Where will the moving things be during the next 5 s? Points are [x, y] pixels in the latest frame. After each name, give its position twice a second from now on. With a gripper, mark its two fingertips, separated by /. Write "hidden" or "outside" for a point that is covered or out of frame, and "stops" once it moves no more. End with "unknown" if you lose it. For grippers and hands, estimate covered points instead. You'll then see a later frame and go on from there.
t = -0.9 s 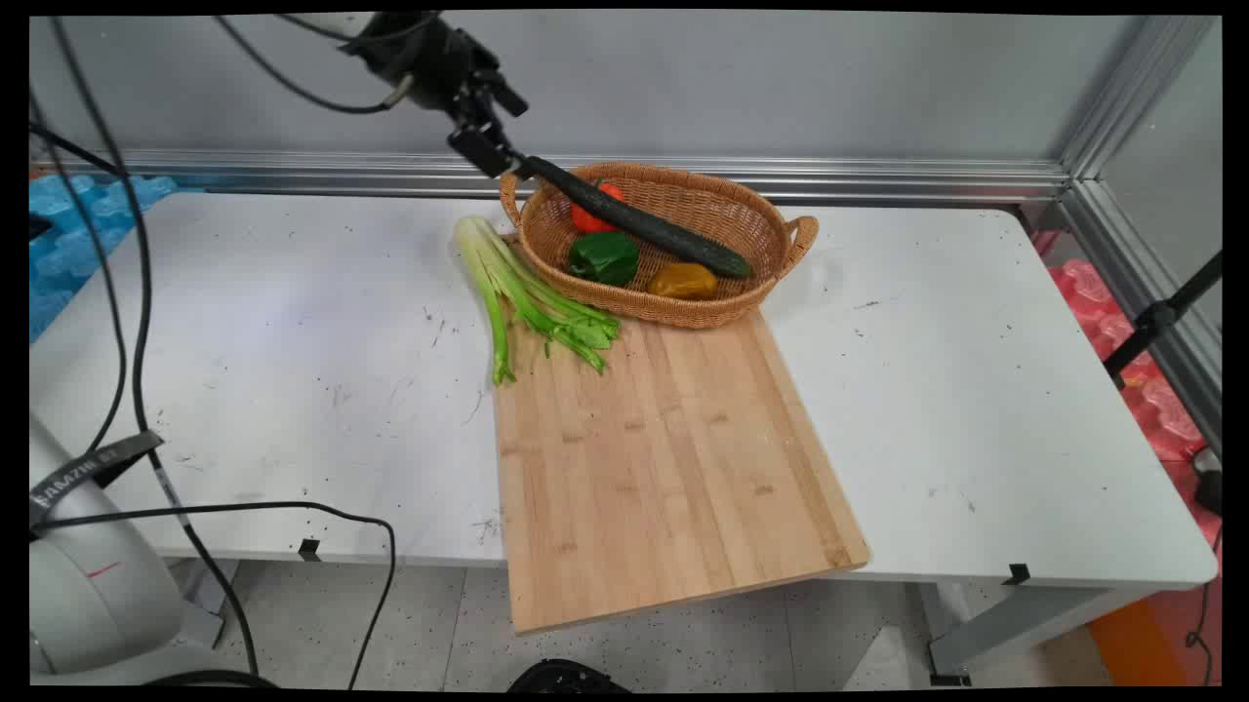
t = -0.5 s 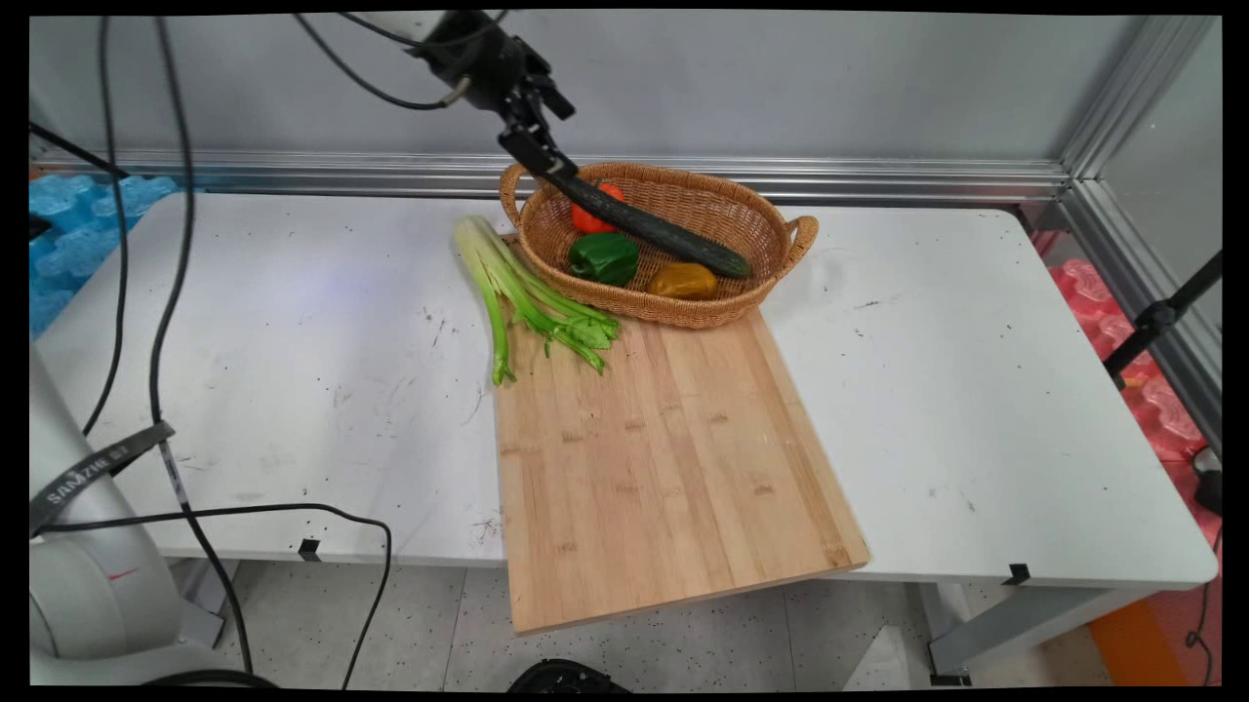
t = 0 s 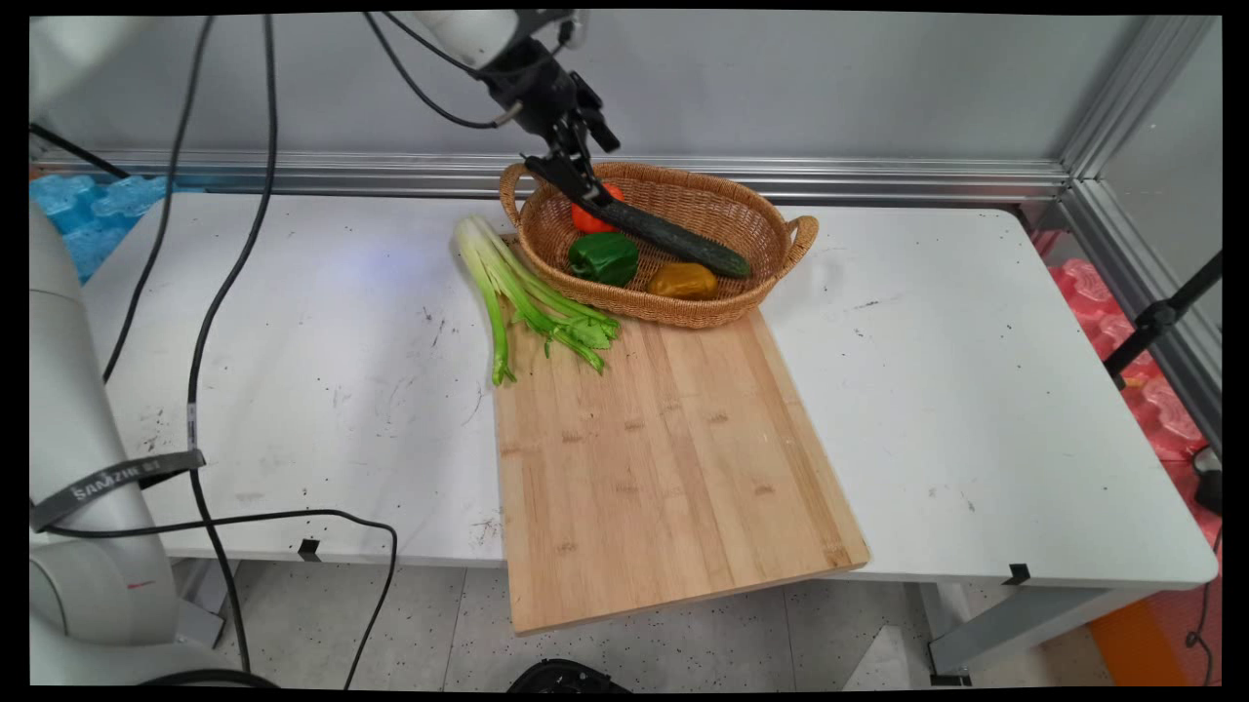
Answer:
long dark green cucumber: [640, 222] [640, 222] [640, 220] [639, 215] [638, 211] [631, 174] [627, 148] [612, 167] [602, 214] [609, 283] [638, 345]
black robot gripper: [591, 199]/[615, 150] [611, 221]/[640, 181] [627, 231]/[657, 198] [640, 230]/[663, 204] [652, 228]/[669, 211] [648, 192]/[668, 172] [651, 167]/[671, 146] [641, 185]/[663, 162] [639, 233]/[661, 209] [656, 301]/[676, 276] [692, 360]/[706, 333]

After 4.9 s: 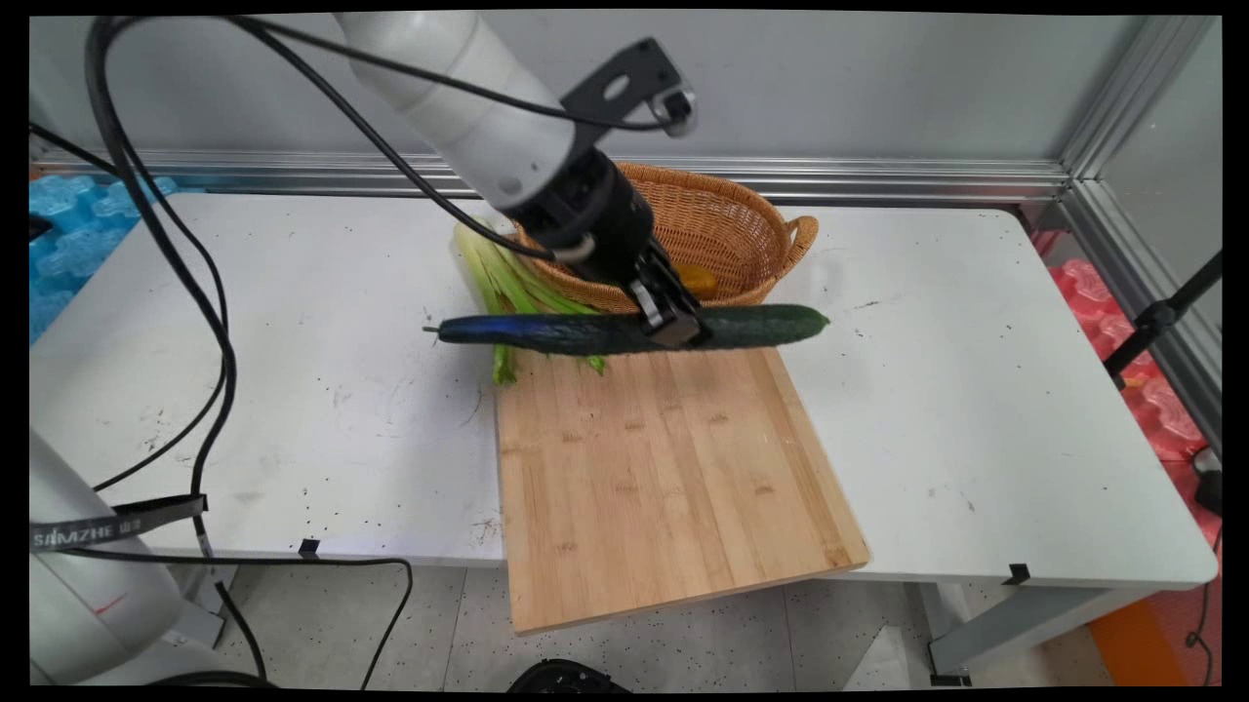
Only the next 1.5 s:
long dark green cucumber: [632, 331] [652, 382] [672, 432] [685, 466]
black robot gripper: [687, 347]/[703, 320] [705, 397]/[716, 370] [724, 447]/[730, 419] [736, 480]/[740, 452]

